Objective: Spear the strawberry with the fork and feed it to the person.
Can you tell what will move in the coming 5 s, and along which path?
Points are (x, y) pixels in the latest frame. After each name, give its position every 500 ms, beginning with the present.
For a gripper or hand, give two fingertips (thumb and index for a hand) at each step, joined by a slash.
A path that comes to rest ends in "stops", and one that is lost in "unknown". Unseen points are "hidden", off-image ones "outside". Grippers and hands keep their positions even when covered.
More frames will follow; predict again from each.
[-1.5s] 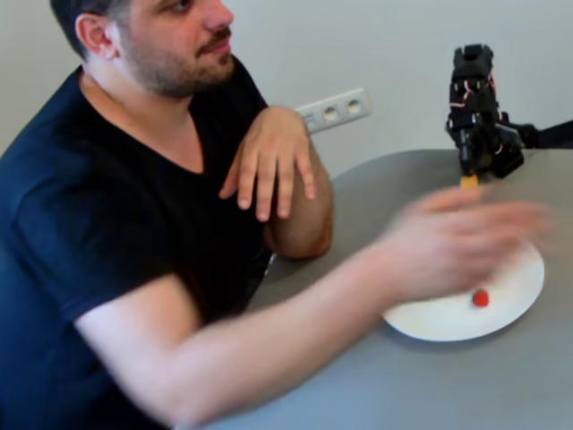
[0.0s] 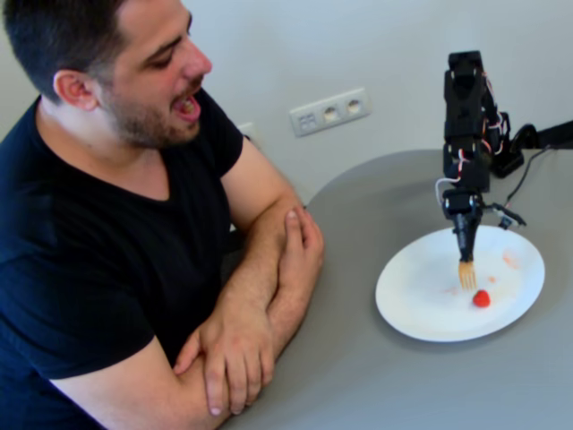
red strawberry: (481, 297) (481, 297) (481, 298) (482, 294) (484, 287) (483, 286) (483, 286) (482, 285) (479, 279) (460, 233) (387, 169)
small orange fork: (466, 274) (472, 269) (477, 275) (481, 280) (483, 278) (482, 270) (482, 272) (482, 274) (479, 271) (461, 225) (392, 159)
black robot gripper: (463, 262)/(470, 262) (468, 256)/(475, 256) (473, 262)/(480, 262) (477, 267)/(484, 267) (480, 264)/(487, 264) (477, 257)/(484, 257) (477, 259)/(484, 259) (478, 262)/(485, 262) (475, 260)/(482, 260) (458, 213)/(465, 213) (393, 146)/(400, 148)

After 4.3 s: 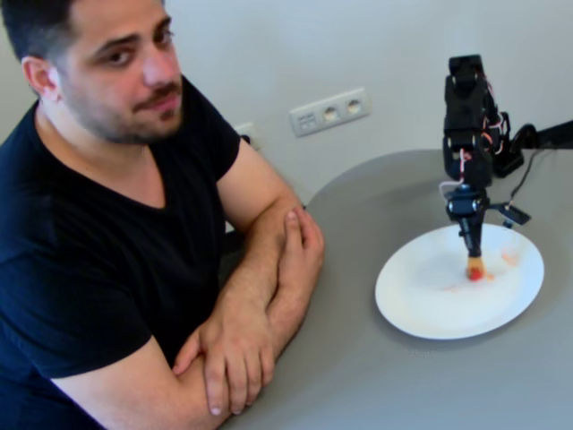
red strawberry: (475, 273) (426, 185) (328, 144) (270, 145) (268, 136) (263, 124) (245, 125) hidden hidden hidden hidden
small orange fork: (475, 267) (429, 176) (338, 135) (283, 138) (280, 130) (275, 120) (258, 122) (252, 112) (259, 124) (355, 131) (457, 142)
black robot gripper: (471, 257)/(478, 257) (427, 161)/(434, 162) (342, 123)/(348, 127) (290, 126)/(295, 133) (288, 118)/(293, 125) (284, 109)/(289, 116) (268, 112)/(272, 119) (263, 104)/(266, 111) (269, 114)/(274, 122) (359, 119)/(365, 123) (454, 127)/(461, 127)
operator's hand: outside outside outside (571, 61)/(571, 95) (571, 35)/(571, 73) (571, 24)/(571, 64) (571, 30)/(567, 69) (569, 33)/(561, 74) (571, 48)/(567, 88) outside outside

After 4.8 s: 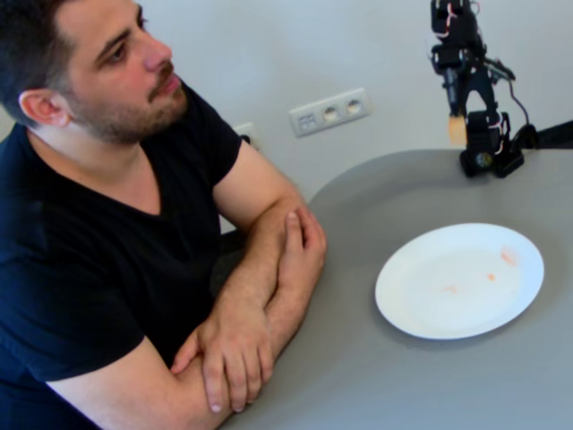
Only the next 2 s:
small orange fork: (457, 130) (457, 165) (458, 184) stops
black robot gripper: (453, 116)/(461, 116) (455, 151)/(462, 151) (457, 170)/(464, 170) stops
diner's left hand: (175, 371)/(216, 410) (179, 370)/(215, 410) (185, 368)/(214, 410) stops

